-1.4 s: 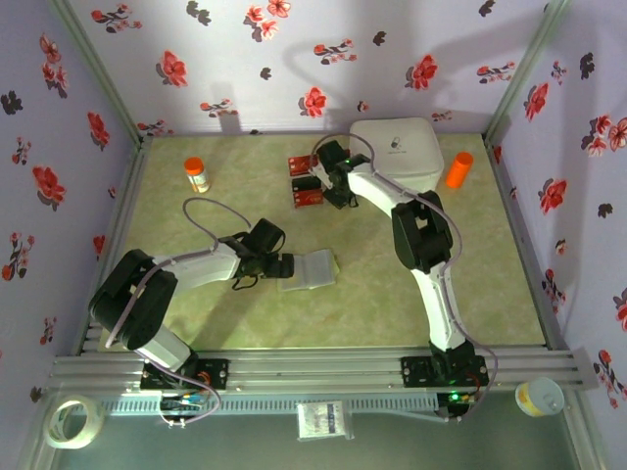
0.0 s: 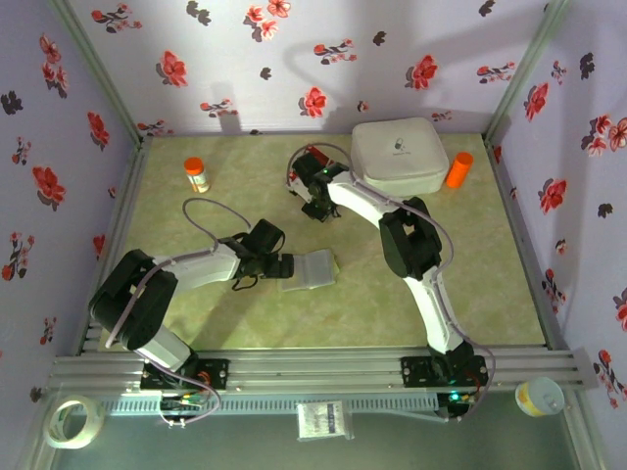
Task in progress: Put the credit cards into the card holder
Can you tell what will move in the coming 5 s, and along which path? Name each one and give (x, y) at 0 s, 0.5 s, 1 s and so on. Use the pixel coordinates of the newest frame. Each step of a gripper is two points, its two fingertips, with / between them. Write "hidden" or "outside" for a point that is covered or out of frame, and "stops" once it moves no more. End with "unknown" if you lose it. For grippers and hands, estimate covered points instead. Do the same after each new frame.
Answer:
black credit card: hidden hidden hidden (303, 173) (302, 221) (302, 259) (299, 264) (298, 264) (301, 264) (312, 262) (311, 261)
robot's left gripper: (254, 268)/(286, 267) (253, 268)/(286, 268) (253, 268)/(286, 267) (250, 268)/(283, 268) (241, 267)/(274, 266) (238, 264)/(271, 263) (238, 255)/(272, 254) (247, 269)/(280, 267) stops
robot's right gripper: (319, 214)/(323, 209) (318, 206)/(319, 204) (318, 202)/(318, 202) (317, 195)/(318, 195) (315, 246)/(315, 246) (306, 257)/(307, 257) (304, 262)/(304, 262) (302, 261)/(303, 261) (304, 260)/(305, 260) (318, 261)/(318, 261) (317, 257)/(317, 258)

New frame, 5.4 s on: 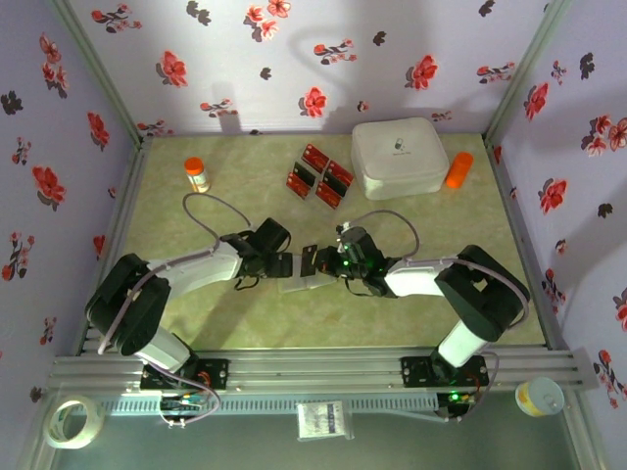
black credit card: (309, 260) (310, 258) (310, 257) (308, 261) (305, 265) (305, 270) (303, 270) (301, 271) (299, 272) (294, 273) (291, 274)
robot's left gripper: (250, 267)/(284, 266) (253, 271)/(287, 270) (250, 273)/(284, 273) (250, 273)/(284, 273) (250, 273)/(283, 273) (249, 272)/(283, 273) (249, 273)/(283, 273) (244, 270)/(278, 269) (242, 273)/(276, 273) (241, 273)/(275, 272) (235, 275)/(269, 273)
robot's right gripper: (315, 258)/(316, 258) (316, 256)/(317, 256) (317, 255)/(318, 255) (315, 259)/(315, 260) (313, 263)/(313, 263) (312, 268)/(312, 268) (309, 269)/(309, 269) (307, 269)/(316, 270) (306, 268)/(307, 268) (296, 273)/(297, 273) (296, 267)/(297, 267)

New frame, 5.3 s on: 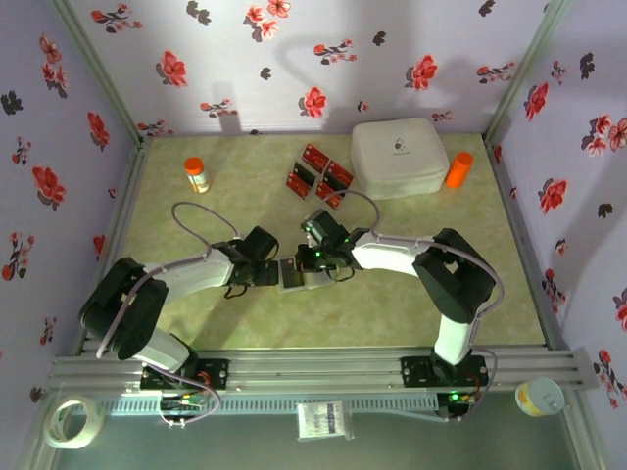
robot's left gripper: (235, 275)/(269, 274) (235, 275)/(269, 274) (235, 275)/(269, 274) (235, 275)/(269, 274) (235, 275)/(269, 274) (235, 276)/(269, 274) (235, 275)/(269, 274) (234, 274)/(268, 273) (242, 258)/(276, 255) (266, 258)/(299, 257) (266, 265)/(298, 264)
robot's right gripper: (299, 265)/(299, 265) (300, 268)/(301, 268) (295, 269)/(295, 269) (300, 270)/(301, 270) (300, 272)/(301, 272) (299, 271)/(300, 271) (323, 254)/(338, 253) (337, 262)/(338, 262) (339, 268)/(340, 268) (335, 266)/(341, 266) (329, 255)/(330, 255)

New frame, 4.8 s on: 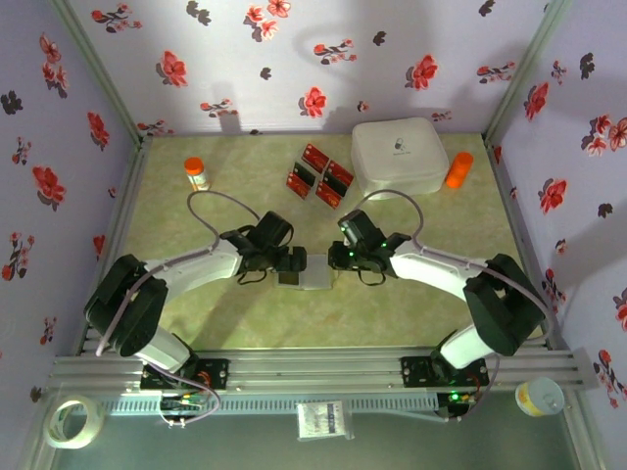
robot's left gripper: (267, 261)/(300, 261) (265, 265)/(298, 265) (269, 264)/(302, 265) (270, 268)/(303, 269) (270, 268)/(303, 270) (270, 268)/(303, 270) (271, 268)/(304, 270) (273, 261)/(306, 263) (274, 269)/(307, 271) (277, 271)/(302, 273) (277, 271)/(302, 273)
robot's right gripper: (332, 258)/(337, 258) (323, 258)/(323, 258) (318, 261)/(318, 261) (313, 261)/(313, 261) (323, 250)/(323, 250) (317, 257)/(318, 257) (313, 257)/(314, 257) (313, 258)/(313, 258) (313, 258)/(313, 258) (311, 257)/(315, 258) (310, 255)/(319, 258)

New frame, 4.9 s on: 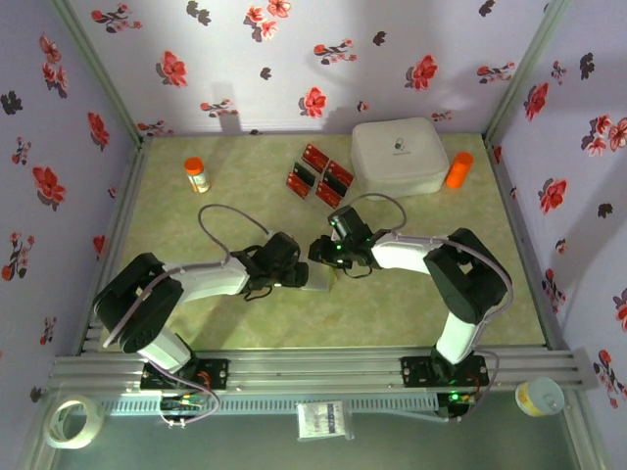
robot's left gripper: (277, 271)/(302, 273) (277, 271)/(302, 273) (277, 271)/(302, 273) (277, 271)/(302, 273) (274, 269)/(305, 271) (247, 254)/(279, 251) (232, 249)/(263, 242) (235, 254)/(266, 247) (238, 260)/(269, 253) (249, 266)/(279, 262) (252, 270)/(283, 267)
robot's right gripper: (311, 256)/(319, 258) (306, 255)/(315, 259) (311, 254)/(323, 258) (308, 254)/(320, 259) (306, 255)/(317, 259) (286, 244)/(297, 249) (277, 258)/(289, 263) (288, 257)/(295, 261) (296, 263)/(296, 263) (294, 262)/(295, 262) (299, 249)/(304, 252)

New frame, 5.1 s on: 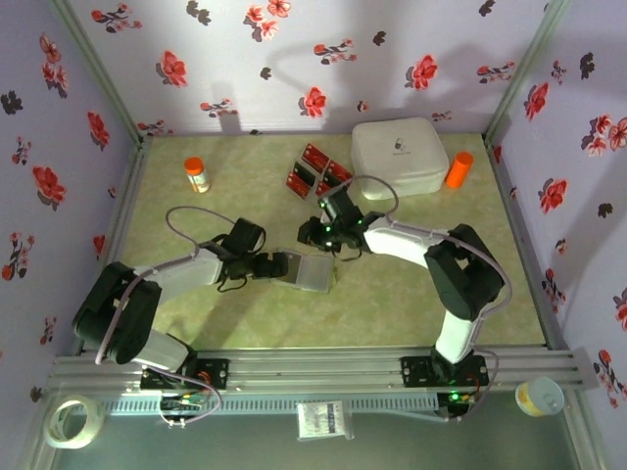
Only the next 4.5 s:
robot's right gripper: (300, 239)/(307, 241) (310, 179)/(322, 180) (313, 179)/(325, 176) (321, 194)/(331, 191) (326, 195)/(336, 192) (326, 190)/(335, 186) (325, 195)/(331, 193) (324, 193)/(324, 192) (313, 186)/(313, 186) (315, 217)/(315, 217)

